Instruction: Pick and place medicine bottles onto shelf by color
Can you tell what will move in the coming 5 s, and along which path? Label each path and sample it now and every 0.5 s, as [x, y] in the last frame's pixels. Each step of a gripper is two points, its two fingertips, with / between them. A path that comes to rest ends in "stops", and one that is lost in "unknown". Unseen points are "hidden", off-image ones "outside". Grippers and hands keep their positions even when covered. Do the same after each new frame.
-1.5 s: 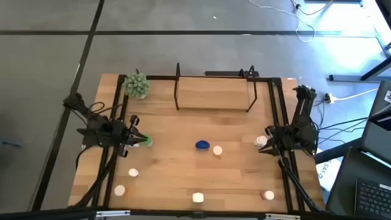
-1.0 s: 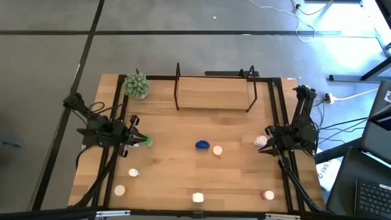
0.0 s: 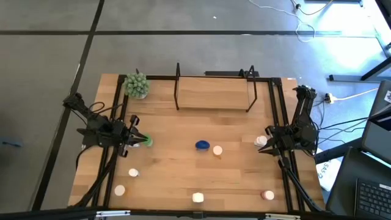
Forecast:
robot's left gripper: [147, 139]/[147, 141] [147, 139]/[147, 141] [147, 139]/[147, 141] [147, 139]/[147, 141] [147, 139]/[147, 140] [142, 133]/[141, 134] [149, 138]/[149, 139] [176, 128]/[176, 130] stops
robot's right gripper: [259, 152]/[258, 150] [261, 149]/[261, 149] [266, 132]/[266, 132] [267, 118]/[267, 118] [269, 134]/[269, 134] [260, 132]/[260, 132] [270, 130]/[270, 130] [273, 137]/[273, 137] [269, 138]/[270, 133] [266, 140]/[267, 130] [267, 142]/[269, 132]

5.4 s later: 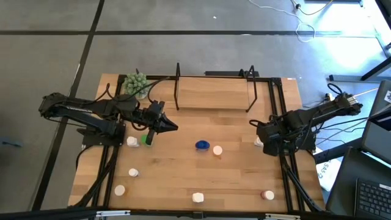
white medicine bottle: [260, 141] [260, 141] [260, 141] [260, 141] [260, 141] [257, 141] [252, 138] [242, 121] [229, 97] hidden hidden
robot's left gripper: [178, 128]/[178, 129] [178, 128]/[178, 129] [178, 128]/[178, 129] [178, 128]/[178, 129] [178, 128]/[178, 129] [178, 128]/[178, 129] [178, 128]/[178, 129] [178, 122]/[178, 123] [175, 121]/[174, 122] [172, 115]/[171, 116] [179, 108]/[179, 109]
robot's right gripper: [264, 144]/[266, 135] [263, 142]/[265, 133] [261, 143]/[263, 135] [261, 143]/[263, 135] [260, 144]/[262, 138] [260, 144]/[262, 138] [252, 142]/[255, 137] [243, 123]/[246, 116] [230, 94]/[231, 87] [228, 86]/[229, 80] [232, 81]/[233, 75]

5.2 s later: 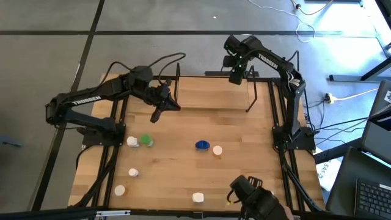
robot's left gripper: [181, 108]/[181, 109] [180, 89]/[180, 90] stops
robot's right gripper: [235, 79]/[237, 74] [237, 81]/[238, 76] [238, 83]/[238, 77] [236, 82]/[237, 77] [236, 83]/[237, 76] [236, 81]/[237, 75] [237, 81]/[238, 74] [235, 79]/[236, 72] [230, 86]/[232, 81] [231, 86]/[232, 86] [236, 86]/[236, 86]

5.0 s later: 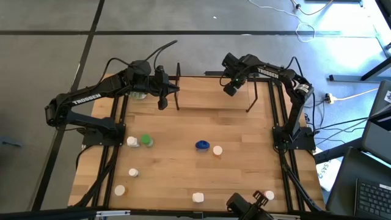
robot's left gripper: [180, 88]/[180, 89] [180, 88]/[180, 89] [180, 88]/[180, 89] [173, 93]/[173, 94] [163, 111]/[162, 112] [154, 121]/[154, 122] [155, 118]/[154, 119] [149, 123]/[148, 124] [144, 122]/[144, 124] stops
robot's right gripper: [236, 86]/[236, 86] [236, 85]/[236, 85] [232, 90]/[232, 90] [222, 87]/[222, 87] [219, 106]/[219, 106] [217, 112]/[217, 112] [212, 115]/[211, 109] [205, 136]/[203, 126] [201, 145]/[201, 135] [201, 147]/[202, 138] [202, 147]/[203, 138]

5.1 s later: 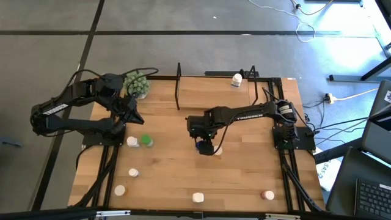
jar with blue lid: [202, 146] [202, 146] [203, 146] [201, 143] [200, 133] [205, 108] [210, 94] [215, 86] [221, 79] stops
robot's left gripper: [144, 122]/[144, 123] [145, 121]/[144, 122] [145, 121]/[144, 122] [145, 120]/[145, 121] [145, 119]/[145, 121] [147, 116]/[147, 117] [157, 110]/[157, 111] [167, 89]/[167, 90] stops
robot's right gripper: [202, 147]/[203, 138] [205, 148]/[205, 139] [204, 149]/[204, 141] [201, 148]/[201, 141] [200, 139]/[201, 132] [204, 112]/[204, 105] [214, 87]/[215, 80] [220, 82]/[220, 76] stops

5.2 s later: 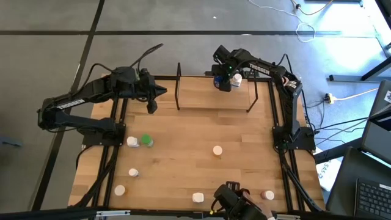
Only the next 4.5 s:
robot's right gripper: [221, 85]/[221, 77] [221, 85]/[222, 77] [221, 84]/[222, 77] [220, 78]/[221, 70] [219, 89]/[220, 81] [220, 94]/[220, 87] [218, 92]/[219, 89] [222, 84]/[222, 84] [222, 85]/[222, 85] [223, 90]/[223, 90]

